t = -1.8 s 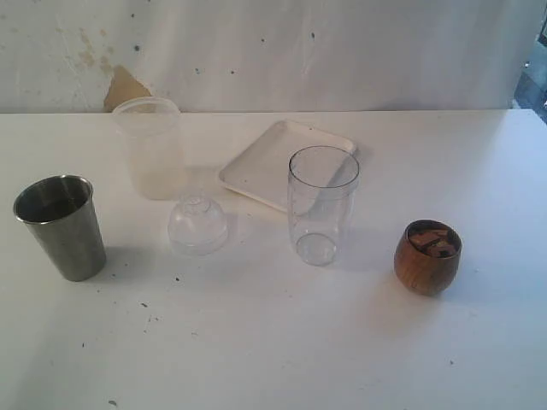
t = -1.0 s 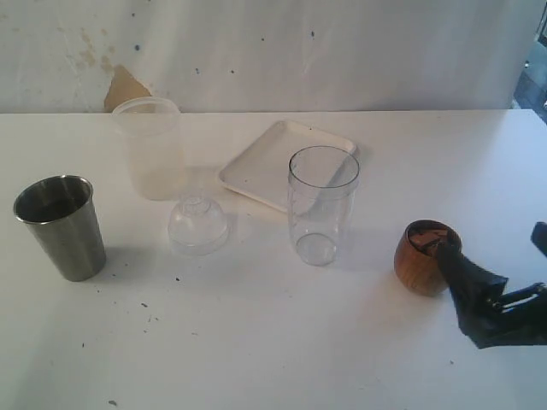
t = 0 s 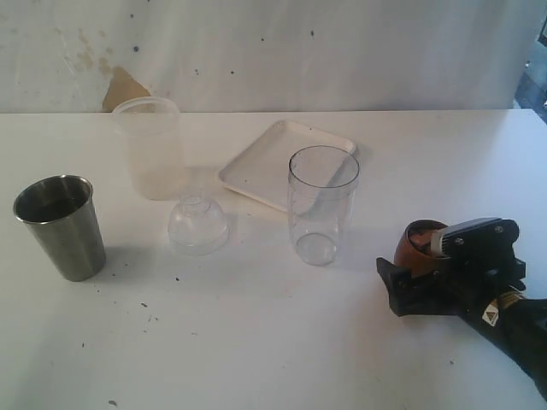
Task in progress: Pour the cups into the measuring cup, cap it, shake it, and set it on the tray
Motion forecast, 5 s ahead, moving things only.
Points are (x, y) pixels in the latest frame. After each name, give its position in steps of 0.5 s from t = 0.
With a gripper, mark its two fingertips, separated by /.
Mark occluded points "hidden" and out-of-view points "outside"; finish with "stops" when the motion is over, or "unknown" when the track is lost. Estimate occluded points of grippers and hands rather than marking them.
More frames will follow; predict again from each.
wooden cup: (427, 257) (427, 257) (427, 134) (400, 88) (385, 93) (371, 97) (358, 102) (353, 101) (345, 103) (341, 110) (338, 117)
brown chunks and gold coins: (431, 245) (431, 245) (426, 125) (391, 82) (373, 91) (354, 100) (335, 121) (320, 220) (318, 241) stops
robot's right gripper: (381, 264)/(449, 244) (385, 255)/(435, 241) (388, 140)/(441, 116) (362, 101)/(407, 57) (339, 126)/(366, 73) (338, 123)/(351, 63) (344, 126)/(343, 67) (344, 125)/(336, 68) (340, 125)/(323, 72) (340, 123)/(318, 73) (335, 133)/(304, 91)

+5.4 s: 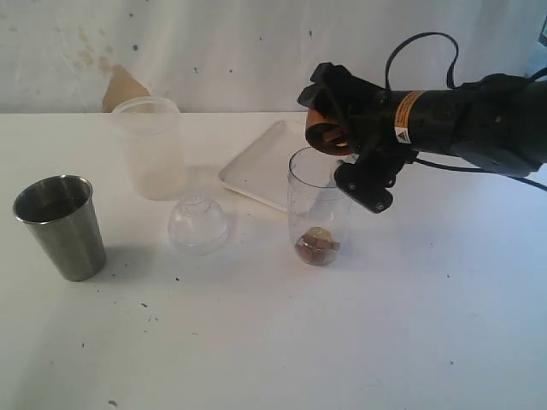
wooden cup: (335, 124) (333, 117) (333, 104) (384, 30) (444, 120) (403, 173) (404, 176) (387, 179) (367, 166) (379, 154) (385, 155)
robot's right gripper: (340, 129)/(302, 97) (339, 116)/(299, 86) (331, 112)/(302, 68) (352, 37)/(407, 10) (407, 137)/(456, 130) (369, 169)/(412, 161) (365, 164)/(420, 154) (368, 137)/(430, 125) (406, 60)/(467, 46) (480, 48)/(480, 48) outside

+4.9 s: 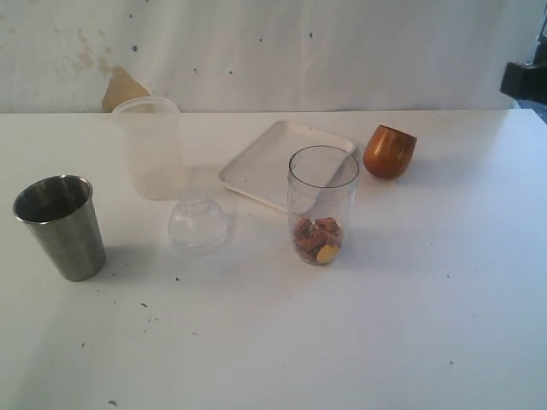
wooden cup: (389, 153) (374, 161) (377, 161) (379, 161) stops
robot's left gripper: outside outside outside outside outside outside outside outside outside outside/(64, 277) (30, 241)/(95, 249)
robot's right gripper: (542, 51)/(542, 51) outside outside outside outside stops

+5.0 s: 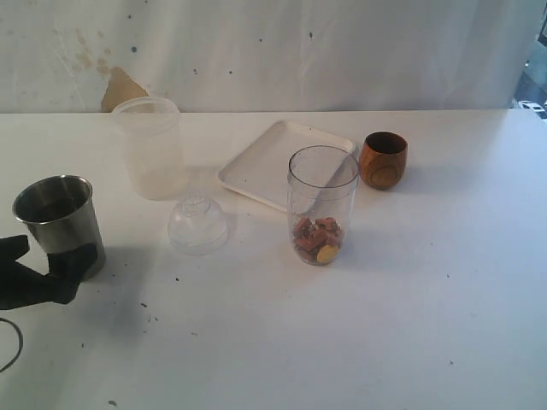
steel cup: (62, 227) (62, 227) (62, 227) (63, 225) (70, 225) (66, 164) (178, 96) (248, 88) (271, 102) (281, 107) (284, 111)
robot's left gripper: (30, 241)/(95, 249) (48, 227)/(108, 235) (59, 221)/(117, 234) (57, 213)/(115, 226) (75, 217)/(116, 229) (73, 154)/(114, 165) (192, 60)/(233, 83) (254, 87)/(291, 109) (275, 91)/(308, 124) (281, 88)/(307, 132) (286, 84)/(302, 136)

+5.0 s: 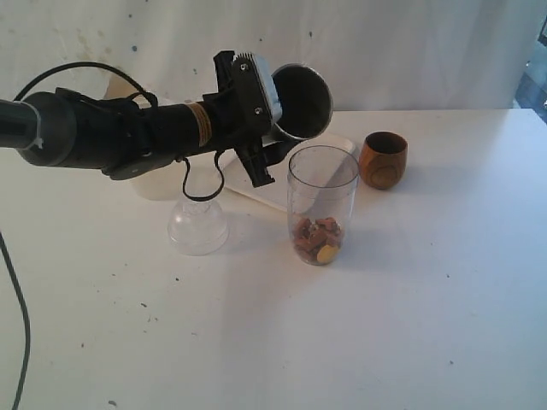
steel cup: (284, 111) (284, 113) (291, 100) (285, 93) (282, 97) (283, 96) (280, 88) (265, 66) (241, 32) (90, 56) (38, 158)
brown chunks and gold coins: (318, 241) (318, 241) (317, 238) (317, 231) (319, 230) (318, 228) stops
robot's left gripper: (286, 84)/(302, 136) (292, 80)/(300, 135) (301, 59)/(308, 117) (287, 57)/(297, 113) (288, 57)/(295, 113) (289, 57)/(294, 113) (279, 61)/(304, 111) (262, 67)/(303, 84) (233, 27)/(279, 36) (81, 62)/(132, 66) (27, 177)/(78, 179)

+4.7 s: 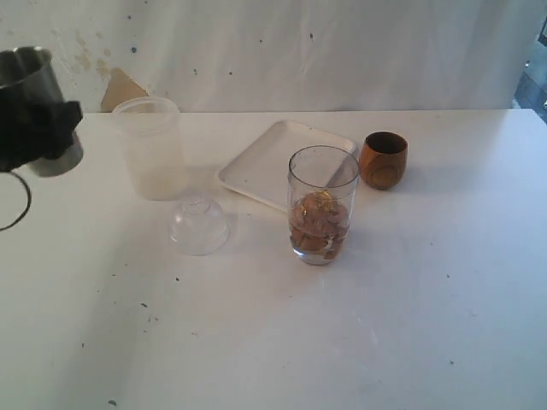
steel cup: (34, 110) (41, 190) (51, 210) (48, 212) stops
clear dome lid: (198, 225) (198, 225) (198, 225) (198, 225) (198, 225) (198, 225) (198, 225) (198, 223) (205, 223) (209, 177) (259, 129)
robot's left gripper: (20, 118)/(73, 117) (36, 188)/(86, 188) (33, 196)/(98, 196) outside/(73, 170) outside/(67, 102) (147, 152)/(202, 185) (165, 187)/(217, 204) (175, 185)/(225, 203) (185, 196)/(218, 209) (203, 184)/(223, 198) (220, 79)/(245, 93)

